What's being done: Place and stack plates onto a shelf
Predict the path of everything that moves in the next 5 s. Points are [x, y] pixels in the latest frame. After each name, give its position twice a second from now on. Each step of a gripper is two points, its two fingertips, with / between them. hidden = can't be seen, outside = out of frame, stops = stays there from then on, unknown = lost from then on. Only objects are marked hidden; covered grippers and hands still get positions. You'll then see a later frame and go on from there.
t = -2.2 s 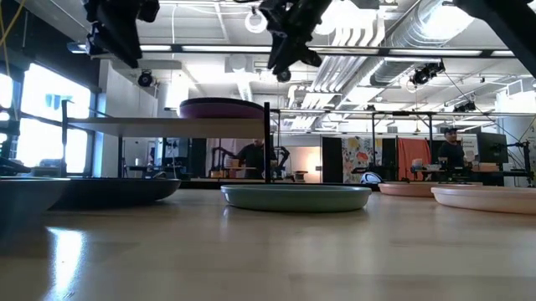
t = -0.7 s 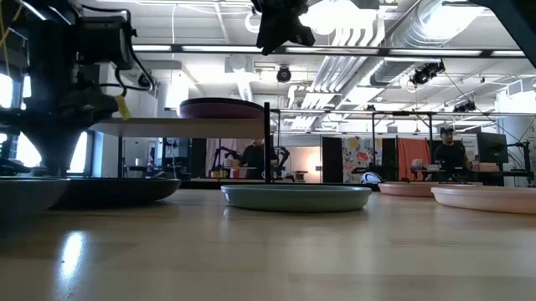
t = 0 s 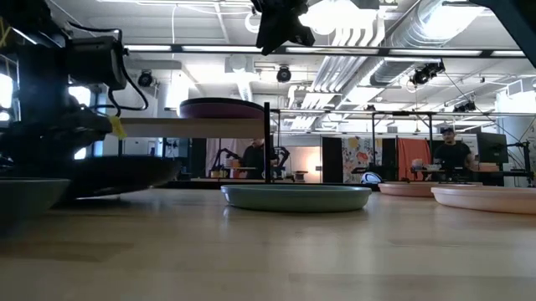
black plate: [100, 177] [105, 191] [110, 154] [149, 89] [179, 74] [206, 76] [218, 89] [221, 95] [221, 99] [222, 104] [222, 105]
robot's left gripper: [48, 194]/[59, 192] [59, 191]/[60, 191] [94, 151]/[94, 151] [130, 89]/[130, 89] [155, 63]/[155, 63] [181, 68]/[181, 68] [192, 89]/[193, 89] [191, 94]/[191, 94] [193, 101]/[193, 101] [192, 101]/[195, 100] [194, 78]/[197, 75]
robot's right gripper: [258, 47]/[262, 52] [258, 47]/[261, 52] [258, 48]/[262, 53] [259, 49]/[264, 53] [262, 45]/[267, 48] [263, 46]/[268, 48] [271, 50]/[276, 52] [271, 50]/[276, 52] [270, 49]/[276, 52] stops

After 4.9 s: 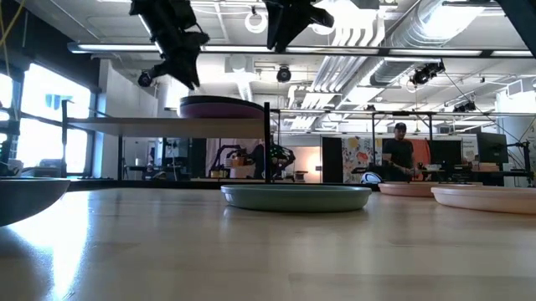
robot's left gripper: [194, 89]/[197, 86] [165, 44]/[166, 39] outside outside [68, 26]/[70, 18] [71, 78]/[71, 69] [20, 93]/[17, 83] outside outside outside outside
robot's right gripper: [269, 49]/[275, 51] [253, 25]/[259, 30] outside/[240, 6] outside outside outside outside/[243, 7] [239, 28]/[251, 40] stops

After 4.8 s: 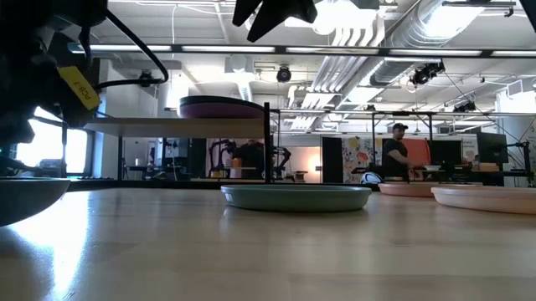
dark gray-green plate: [15, 201] [19, 201] [32, 177] [89, 76] [150, 51] [191, 43] [207, 49] [215, 59] [224, 63] [227, 66] [226, 73]
robot's left gripper: outside outside outside [48, 103]/[48, 103] [120, 92]/[120, 92] [155, 72]/[155, 72] [162, 73]/[162, 73] [169, 76]/[170, 75] [179, 72]/[181, 69] [180, 66]/[186, 55] [175, 20]/[178, 6]
robot's right gripper: [237, 24]/[249, 37] [237, 25]/[249, 37] [237, 16]/[249, 32] [228, 12]/[241, 29] [229, 13]/[242, 29] [249, 29]/[263, 42] [263, 39]/[264, 41] [266, 48]/[266, 48] [270, 52]/[270, 52] [274, 56]/[274, 56] [262, 63]/[262, 63]

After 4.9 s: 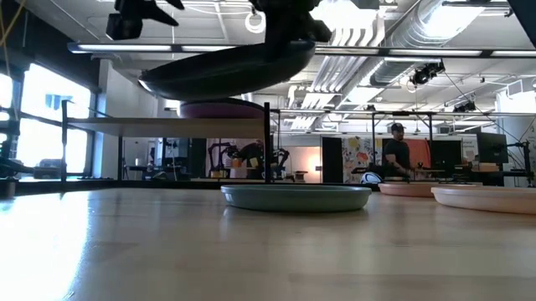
dark gray-green plate: [228, 71] [217, 80] [218, 76] [226, 79] [226, 85] [225, 92] [224, 99] stops
robot's left gripper: [178, 26]/[182, 13] [170, 9]/outside [170, 9]/outside [171, 10]/[171, 2] [164, 21]/[164, 13] [160, 25]/[161, 18] [160, 25]/[160, 18] [160, 25]/[161, 18] [165, 34]/[165, 28] [169, 44]/[171, 39] [167, 50]/[171, 45]
robot's right gripper: [268, 61]/[268, 61] [252, 76]/[252, 76] [249, 78]/[249, 78] [260, 84]/[260, 84] [256, 93]/[256, 93] [256, 97]/[256, 97] [255, 101]/[258, 104] [255, 96]/[262, 102] [284, 85]/[291, 93] [325, 98]/[331, 101] [328, 101]/[333, 103]

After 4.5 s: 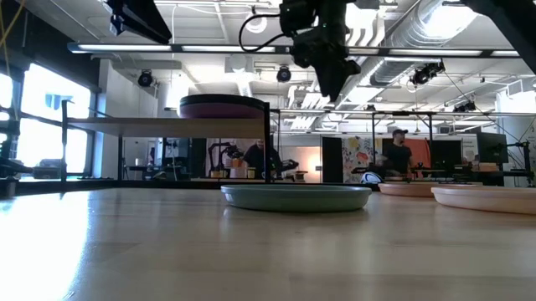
salmon pink plate: [425, 190] [425, 190] [425, 190] [425, 190] [425, 190] [425, 190] [425, 190] [426, 190] [427, 183] [417, 147] [372, 80]
robot's left gripper: [169, 44]/[171, 39] [167, 50]/[171, 45] [164, 55]/[170, 51] [162, 61]/[168, 57] [162, 62]/[169, 59] [170, 78]/[177, 74] [173, 84]/[179, 80] [173, 84]/[179, 80] [173, 84]/[179, 80] [174, 84]/[180, 80] [185, 68]/[191, 61]
robot's right gripper: [325, 98]/[331, 101] [328, 101]/[333, 103] [327, 90]/[334, 93] [360, 69]/[367, 71] [400, 104]/[409, 106] [400, 150]/[408, 150] [400, 181]/[406, 179] [409, 199]/[414, 196] [415, 188]/[415, 188] [396, 139]/[396, 139] [360, 65]/[360, 65]

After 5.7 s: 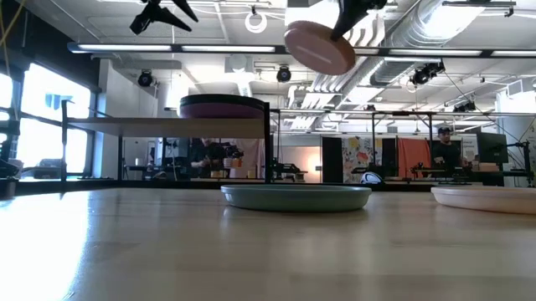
salmon pink plate: [320, 48] [281, 54] [265, 55] [260, 48] [260, 48] [260, 48] [258, 49] [252, 47] [252, 47] [247, 47] [235, 47]
robot's left gripper: [191, 32]/[197, 24] [201, 47]/[207, 40] [212, 59]/[218, 52] [211, 61]/[217, 53] [211, 59]/[218, 51] [212, 66]/[219, 59] [215, 66]/[216, 65] [213, 67]/[215, 65] [214, 68]/[214, 68] [213, 69]/[213, 69] [196, 69]/[196, 69]
robot's right gripper: [331, 40]/[331, 40] [311, 51]/[311, 51] [302, 53]/[302, 53] [302, 47]/[302, 47] [301, 43]/[301, 43] [301, 43]/[301, 43] [297, 42]/[297, 42] [286, 37]/[286, 37] [286, 36]/[286, 36] [288, 38]/[284, 35] [301, 40]/[296, 36]

